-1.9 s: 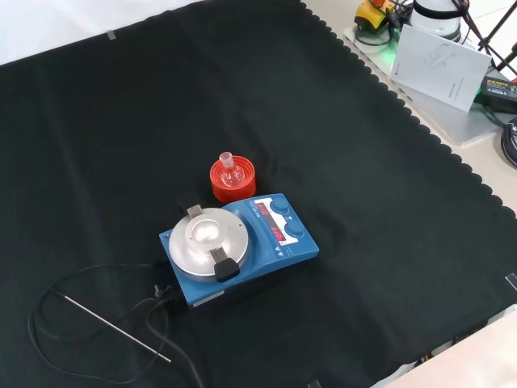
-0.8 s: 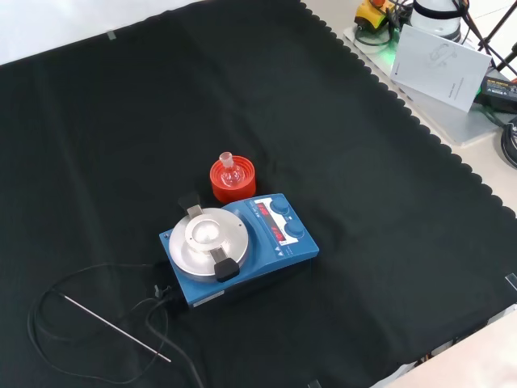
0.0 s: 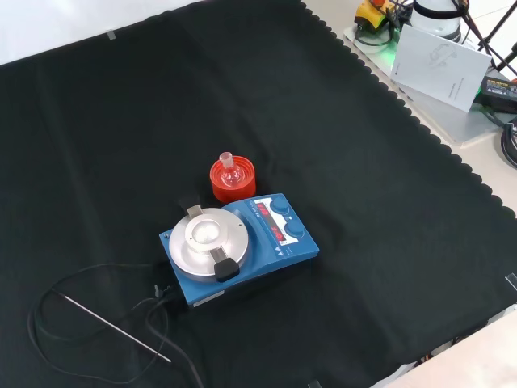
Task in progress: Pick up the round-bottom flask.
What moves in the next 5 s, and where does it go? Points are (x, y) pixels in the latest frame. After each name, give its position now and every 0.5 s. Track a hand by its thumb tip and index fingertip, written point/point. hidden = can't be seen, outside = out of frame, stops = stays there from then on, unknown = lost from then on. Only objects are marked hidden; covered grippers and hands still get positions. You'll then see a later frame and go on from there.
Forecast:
white and black robot hand: outside outside outside outside outside outside outside outside (276, 47)/(220, 44) (276, 60)/(220, 59) (273, 74)/(217, 75)

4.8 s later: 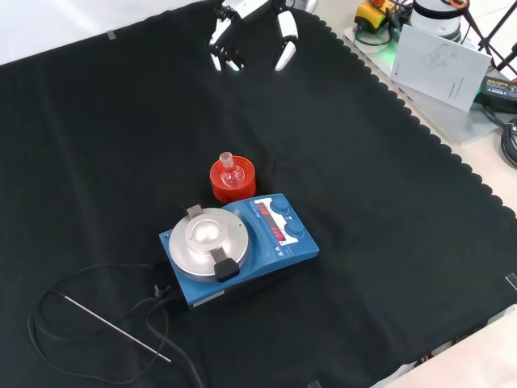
white and black robot hand: (276, 70)/(221, 70) (269, 80)/(213, 82) (262, 90)/(205, 95) (244, 103)/(190, 110) (239, 114)/(186, 120) (239, 127)/(187, 134) (238, 139)/(188, 148) (240, 149)/(190, 159) (243, 155)/(191, 166) (253, 159)/(198, 170) (257, 161)/(202, 172)

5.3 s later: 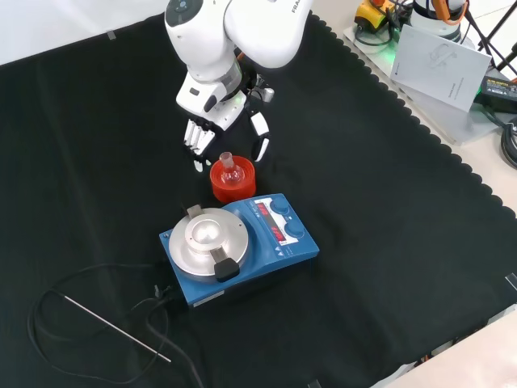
white and black robot hand: (256, 161)/(201, 171) (253, 161)/(202, 171) (250, 160)/(202, 171) (248, 160)/(202, 170) (246, 162)/(206, 169) (246, 163)/(212, 170) (245, 165)/(216, 171) (244, 166)/(220, 172) stops

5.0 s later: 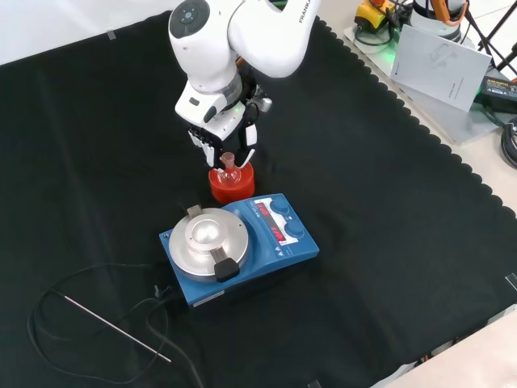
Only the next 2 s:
small glass round-bottom flask: (229, 171) (226, 167) (228, 157) (235, 148) (242, 140)
white and black robot hand: (240, 167)/(223, 171) (238, 162)/(223, 166) (241, 152)/(225, 156) (248, 143)/(233, 147) (255, 134)/(241, 138)

